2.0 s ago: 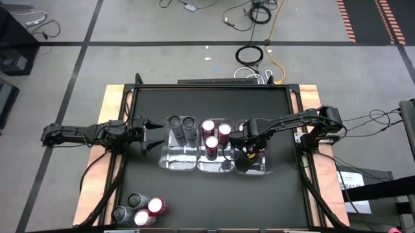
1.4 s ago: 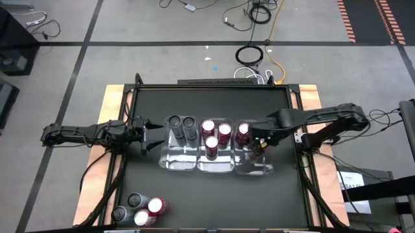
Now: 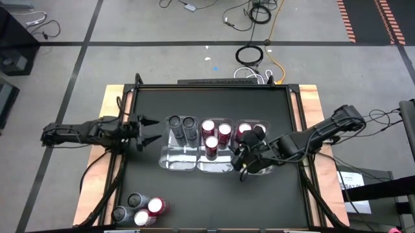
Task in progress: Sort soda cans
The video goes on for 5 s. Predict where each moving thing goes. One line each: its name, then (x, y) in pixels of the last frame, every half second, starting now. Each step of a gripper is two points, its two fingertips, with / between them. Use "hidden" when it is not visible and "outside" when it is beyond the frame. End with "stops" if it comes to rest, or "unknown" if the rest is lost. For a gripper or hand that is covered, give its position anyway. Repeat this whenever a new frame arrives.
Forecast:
robot's left gripper: (160, 122)/(162, 136) (151, 121)/(155, 135) (158, 135)/(164, 148) (141, 164)/(152, 172) (129, 184)/(144, 193) (132, 189)/(145, 201) (131, 195)/(143, 209) (132, 196)/(143, 210) (131, 192)/(142, 207) (132, 193)/(143, 207) (133, 195)/(142, 206)
robot's right gripper: (229, 146)/(234, 139) (234, 150)/(234, 150) (248, 144)/(248, 144) (255, 148)/(255, 148) (255, 149)/(255, 149) (257, 155)/(257, 155) (258, 158)/(258, 157) stops

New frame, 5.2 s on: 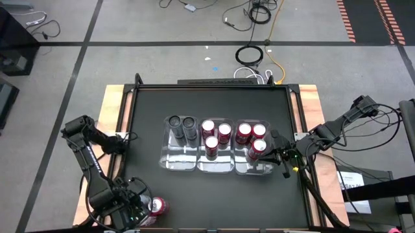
silver soda can: (139, 201) (138, 186) (141, 169) (153, 146) (162, 136) (183, 139) (187, 142) stops
robot's left gripper: (133, 196)/(141, 206) (129, 190)/(138, 200) (133, 163)/(142, 172) (140, 136)/(147, 145) (158, 125)/(163, 136) (178, 128)/(182, 139) (186, 132)/(190, 142) (187, 131)/(192, 141) (187, 131)/(193, 141) (188, 130)/(194, 141) (185, 128)/(192, 140)
robot's right gripper: (259, 160)/(259, 160) (259, 159)/(259, 159) (257, 154)/(257, 154) (257, 149)/(257, 149) (256, 145)/(256, 145) (255, 146)/(255, 146) (254, 148)/(254, 148) (254, 148)/(254, 148) (254, 150)/(254, 150) stops

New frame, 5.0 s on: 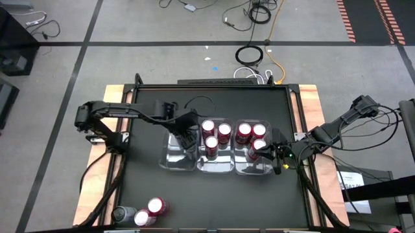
red soda can: (158, 206) (158, 206) (158, 206) (158, 206) (158, 206) (158, 206) (158, 206) (158, 206) (158, 206) (159, 205) (166, 196)
robot's left gripper: (185, 128)/(192, 140) (169, 128)/(178, 137) (152, 154)/(164, 161) (159, 178)/(171, 186) (162, 183)/(174, 191) (157, 183)/(168, 192) (153, 188)/(163, 199) (155, 195)/(166, 206) (153, 199)/(163, 210) (155, 198)/(164, 208) (163, 189)/(172, 198)

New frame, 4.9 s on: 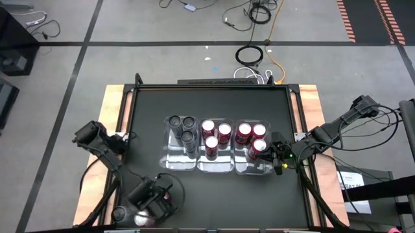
red soda can: (161, 199) (185, 183) (201, 181) (219, 186) (224, 186) (225, 186) (225, 186) (226, 186) stops
robot's left gripper: (159, 192)/(169, 202) (181, 179)/(190, 189) (195, 170)/(203, 180) (214, 173)/(221, 185) (220, 174)/(227, 185) (220, 173)/(228, 185) (223, 174)/(232, 186) (222, 175)/(231, 186) (222, 176)/(232, 187) (226, 176)/(236, 188) (224, 177)/(232, 191)

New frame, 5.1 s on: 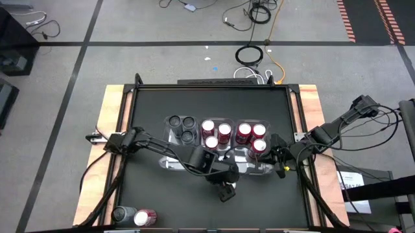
robot's left gripper: (224, 176)/(231, 191) (206, 168)/(210, 186) (196, 174)/(200, 193) (179, 178)/(178, 195) (167, 174)/(161, 192) (163, 177)/(157, 193) stops
robot's right gripper: (258, 161)/(258, 161) (254, 163)/(254, 163) (241, 173)/(241, 173) (232, 174)/(232, 174) (223, 179)/(223, 179) (220, 174)/(221, 173) (221, 172)/(227, 167) (217, 175)/(230, 164) (217, 179)/(230, 169) (223, 186)/(239, 178) (221, 189)/(236, 182)

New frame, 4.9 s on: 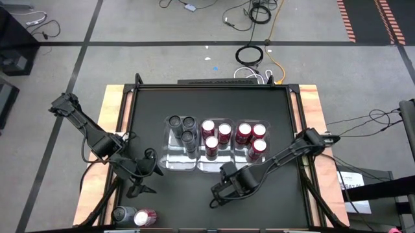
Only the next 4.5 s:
red soda can: hidden hidden hidden (221, 165) (219, 152) (229, 143) (245, 144) (244, 147) (244, 150) (243, 151)
robot's left gripper: (163, 176)/(156, 193) (163, 176)/(156, 193) (163, 176)/(156, 193) (163, 176)/(156, 193) (163, 175)/(156, 192) (164, 172)/(158, 189) (165, 170)/(159, 188) (166, 168)/(161, 185) stops
robot's right gripper: (221, 189)/(237, 182) (221, 190)/(235, 183) (220, 188)/(232, 182) (220, 168)/(233, 160) (221, 159)/(232, 149) (223, 142)/(231, 130) (252, 146)/(259, 134) (249, 153)/(252, 139) (245, 153)/(248, 141) (243, 155)/(247, 143)

